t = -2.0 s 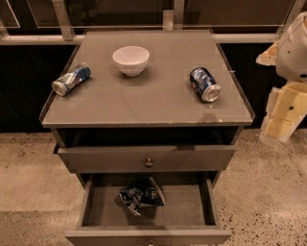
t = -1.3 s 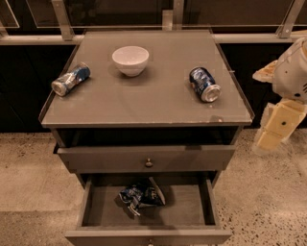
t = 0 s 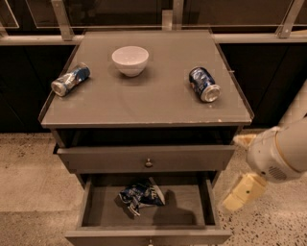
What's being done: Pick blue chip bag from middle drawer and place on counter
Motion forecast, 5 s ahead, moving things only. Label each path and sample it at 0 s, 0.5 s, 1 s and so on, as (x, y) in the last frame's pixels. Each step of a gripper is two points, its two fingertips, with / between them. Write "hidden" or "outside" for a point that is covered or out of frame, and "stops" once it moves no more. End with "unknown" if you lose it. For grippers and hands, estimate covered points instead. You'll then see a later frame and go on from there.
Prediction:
robot gripper: (222, 209)/(234, 139) (220, 211)/(233, 142) (210, 214)/(228, 148) (202, 220)/(224, 156) (195, 226)/(220, 164) (179, 228)/(205, 169) (166, 226)/(191, 171) (167, 226)/(195, 173) (163, 227)/(190, 176) (155, 229)/(181, 179) (147, 230)/(172, 182)

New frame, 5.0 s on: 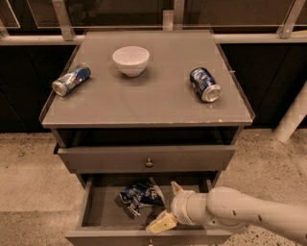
blue chip bag: (142, 196) (142, 196) (142, 196) (142, 196) (141, 196) (138, 196) (134, 197) (132, 199) (130, 201) (130, 203) (129, 205)
robot gripper: (147, 230)/(172, 182) (144, 229)/(170, 182) (138, 226)/(163, 182) (131, 225)/(155, 182) (124, 222)/(148, 182) (123, 218)/(144, 183) (125, 212)/(140, 186) (126, 208)/(138, 189) (128, 205)/(136, 192) (127, 206)/(135, 193) (126, 207)/(134, 194)

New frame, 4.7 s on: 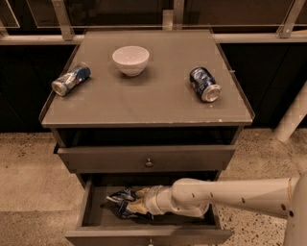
blue chip bag: (130, 204) (129, 205) (128, 206) (127, 207) (126, 206) (127, 197) (126, 197) (131, 189) (142, 170) (155, 146) (156, 130)
robot gripper: (127, 207)/(135, 194) (126, 208)/(134, 194) (125, 208)/(133, 194) (124, 208)/(132, 193) (123, 207)/(131, 191) (124, 199)/(132, 182) (123, 198)/(131, 182) (128, 190)/(137, 174) (140, 171)/(150, 155) (155, 146)/(165, 130) (158, 130)/(166, 113)

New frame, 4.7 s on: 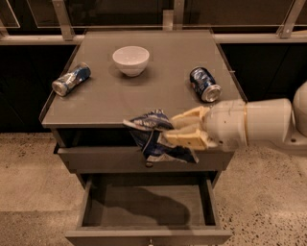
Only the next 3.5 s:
blue chip bag: (159, 138) (155, 127) (150, 116) (147, 105) (147, 95) (146, 85) (148, 94) (150, 107)
robot gripper: (161, 138)/(170, 121) (157, 126)/(165, 109) (152, 113)/(160, 98) (149, 102)/(156, 86) (149, 91)/(156, 76) (148, 80)/(155, 66) (148, 83)/(155, 62) (150, 95)/(161, 55)

